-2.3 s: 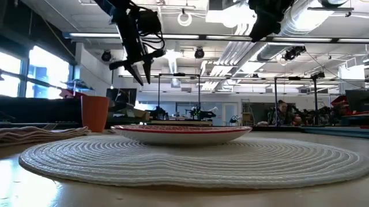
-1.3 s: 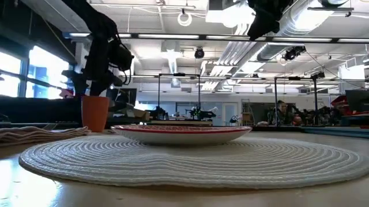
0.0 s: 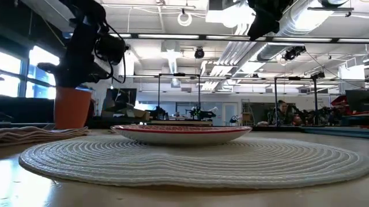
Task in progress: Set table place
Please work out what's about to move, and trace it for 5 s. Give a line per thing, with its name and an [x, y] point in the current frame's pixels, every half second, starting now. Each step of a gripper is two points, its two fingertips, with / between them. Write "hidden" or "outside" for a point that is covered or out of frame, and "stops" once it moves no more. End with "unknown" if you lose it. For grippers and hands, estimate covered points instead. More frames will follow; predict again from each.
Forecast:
copper spoon: hidden hidden hidden hidden hidden hidden [160, 60] [183, 44] [201, 32] [205, 30] [201, 33]
left gripper: [62, 98]/[72, 98] [89, 86]/[99, 85] [116, 75]/[126, 72] [119, 94]/[127, 93] [121, 114]/[129, 113] [123, 129]/[129, 129] [142, 86]/[145, 85] [176, 41]/[178, 39] [194, 28]/[196, 27] [199, 27]/[202, 25] [199, 25]/[202, 22]
right gripper: [248, 39]/[252, 41] [248, 39]/[252, 41] [248, 39]/[252, 41] [250, 39]/[254, 41] [252, 39]/[256, 42] [256, 35]/[259, 38] [247, 27]/[249, 33] [224, 30]/[226, 38] [210, 30]/[213, 37] [204, 30]/[206, 33] [211, 43]/[213, 46]

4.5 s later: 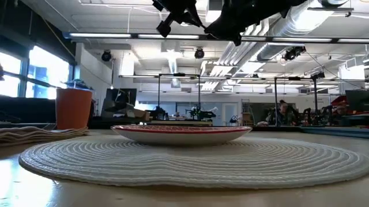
copper spoon: [205, 30] [201, 33] [235, 67] [246, 96] [255, 118] [266, 126] [277, 132] [287, 137] [291, 140] stops
white plate with red rim: [182, 135] [182, 135] [182, 135] [182, 135] [182, 135] [179, 135] [177, 135] stops
round woven placemat: [195, 159] [195, 159] [195, 159] [195, 159] [195, 159] [192, 159] [189, 158] stops
left gripper: [199, 27]/[202, 25] [199, 25]/[202, 22] [169, 25]/[176, 20] [153, 21]/[159, 15] [149, 15]/[154, 8] [148, 13]/[153, 6] [149, 13]/[154, 6] [149, 12]/[155, 5] [150, 12]/[155, 5] [150, 42]/[156, 36] [148, 74]/[154, 70]
right gripper: [204, 30]/[206, 33] [211, 43]/[213, 46] [256, 58]/[258, 61] [267, 71]/[271, 74] [273, 97]/[277, 99] [276, 112]/[286, 115] [278, 124]/[296, 129] [280, 136]/[305, 142] [287, 129]/[312, 133] [273, 56]/[290, 61] [265, 42]/[277, 46]

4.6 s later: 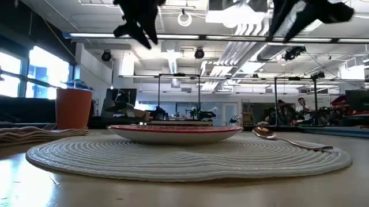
left gripper: [150, 49]/[157, 44] [147, 80]/[154, 77] [144, 111]/[151, 110] [158, 121]/[163, 121] [168, 115]/[172, 115] [161, 124]/[165, 124] [169, 131]/[177, 131] [178, 132]/[187, 132] [180, 131]/[187, 131] [191, 132]/[198, 132] [197, 133]/[205, 132]
right gripper: [270, 38]/[285, 43] [264, 43]/[275, 47] [257, 47]/[266, 52] [249, 57]/[255, 62] [236, 89]/[242, 94] [216, 116]/[223, 123] [201, 120]/[212, 128] [201, 122]/[213, 129] [205, 120]/[217, 129] [207, 121]/[219, 130] [208, 121]/[221, 130]

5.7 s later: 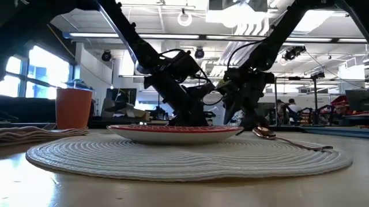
left gripper: [199, 133]/[208, 132] [204, 133]/[212, 132] [202, 133]/[210, 132] [202, 133]/[210, 132] [202, 133]/[210, 132] [203, 133]/[211, 132] [203, 133]/[211, 132] [210, 132]/[217, 131] [219, 132]/[224, 131] [238, 121]/[242, 119] [223, 132]/[229, 131]
right gripper: [224, 125]/[236, 135] [226, 126]/[239, 134] [219, 125]/[232, 132] [221, 122]/[233, 131] [224, 124]/[236, 131] [220, 123]/[235, 131] [217, 123]/[233, 131] [226, 117]/[239, 126] [244, 115]/[255, 125] [254, 114]/[264, 124] [240, 126]/[251, 135]

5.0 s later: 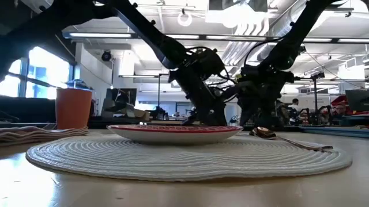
copper knife: hidden [231, 134] [233, 134] [235, 133] [239, 133] [249, 132] [237, 133] [231, 134] stops
left gripper: [223, 132]/[228, 131] [231, 134]/[236, 133] [235, 134]/[239, 133] [236, 134]/[240, 133] [232, 132]/[236, 131] [214, 125]/[218, 123] [220, 125]/[224, 123] [223, 128]/[227, 126] [219, 130]/[224, 129] [220, 121]/[224, 120] [215, 128]/[221, 127]
right gripper: [240, 126]/[251, 135] [234, 125]/[247, 134] [233, 125]/[247, 133] [240, 127]/[248, 134] [245, 134]/[249, 135] [247, 134]/[251, 135] [253, 132]/[257, 133] [253, 125]/[257, 126] [253, 121]/[257, 122] [263, 125]/[267, 126] [265, 126]/[269, 127]

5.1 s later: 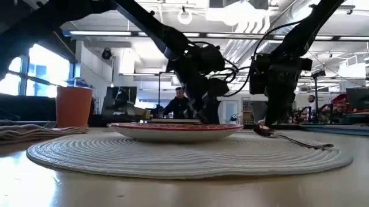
copper knife: [231, 135] [231, 135] [257, 135] [257, 135] [257, 135] [256, 135] [254, 134] [251, 134] [246, 132] [244, 132] [242, 132]
left gripper: [214, 131]/[220, 129] [235, 124]/[239, 123] [238, 135]/[243, 135] [244, 136]/[250, 135] [249, 136]/[254, 136] [251, 136]/[256, 136] [247, 131]/[252, 131] [230, 115]/[235, 113] [224, 128]/[228, 127] [220, 132]/[225, 130] [218, 132]/[223, 131]
right gripper: [265, 126]/[269, 127] [262, 129]/[268, 130] [258, 128]/[275, 133] [254, 125]/[271, 133] [250, 126]/[268, 133] [246, 127]/[265, 133] [246, 128]/[263, 134] [257, 132]/[263, 134] [257, 132]/[261, 133] [258, 132]/[263, 133] [260, 132]/[265, 133]

